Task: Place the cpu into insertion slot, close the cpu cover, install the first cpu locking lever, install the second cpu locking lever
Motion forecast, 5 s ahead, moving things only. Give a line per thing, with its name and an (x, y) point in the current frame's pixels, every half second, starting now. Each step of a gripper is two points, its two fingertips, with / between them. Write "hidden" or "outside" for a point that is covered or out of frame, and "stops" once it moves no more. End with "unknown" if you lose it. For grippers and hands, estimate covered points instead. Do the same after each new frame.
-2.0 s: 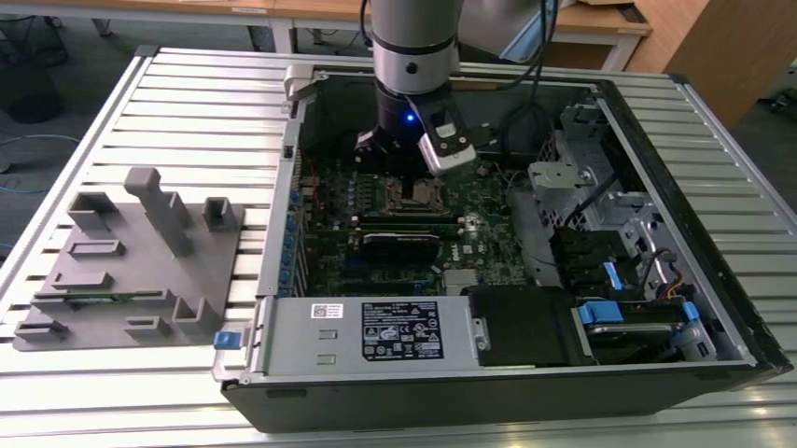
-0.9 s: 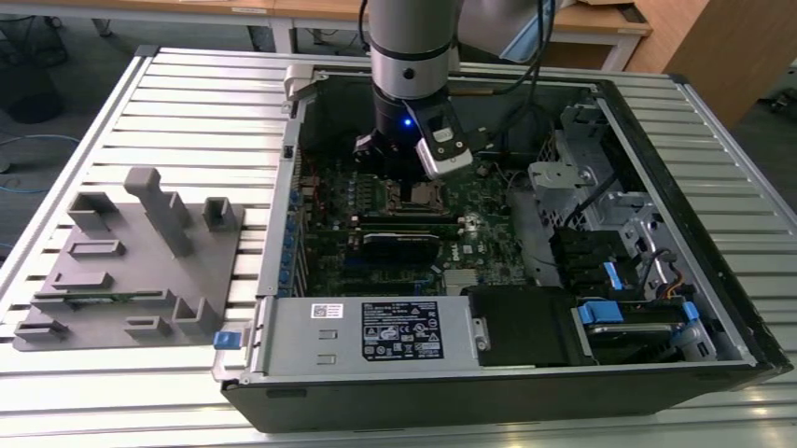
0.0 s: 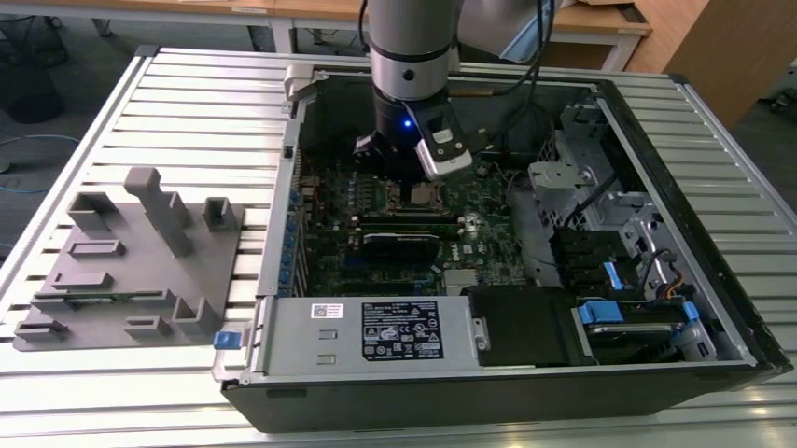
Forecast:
gripper: (409, 207)/(409, 207) (409, 209)/(408, 209) (408, 211)/(408, 211) (408, 211)/(408, 211) (407, 213)/(407, 213) (405, 215)/(404, 215) (402, 216)/(402, 216) stops

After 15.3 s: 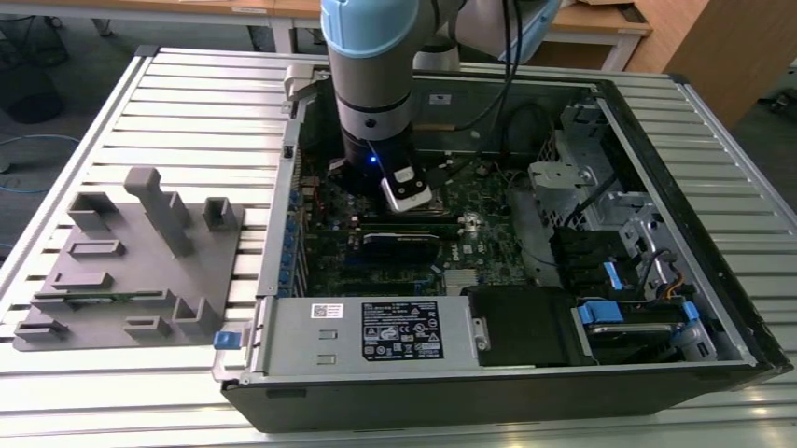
gripper: (385, 218)/(384, 218) (384, 218)/(384, 218) (384, 218)/(383, 218) (384, 218)/(384, 218) (384, 217)/(384, 217) (384, 215)/(384, 215) (384, 211)/(384, 211) (386, 210)/(385, 210) (394, 210)/(394, 210) (403, 209)/(403, 209) (408, 206)/(408, 206)

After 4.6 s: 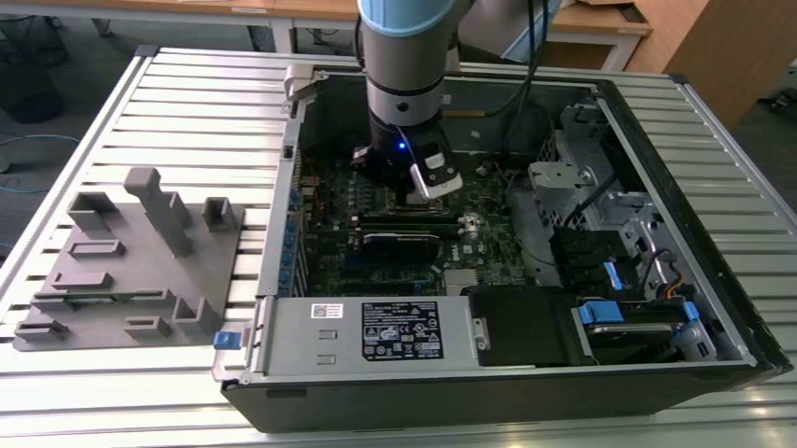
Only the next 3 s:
gripper: (404, 209)/(404, 209) (409, 205)/(409, 205) (414, 201)/(413, 201) stops

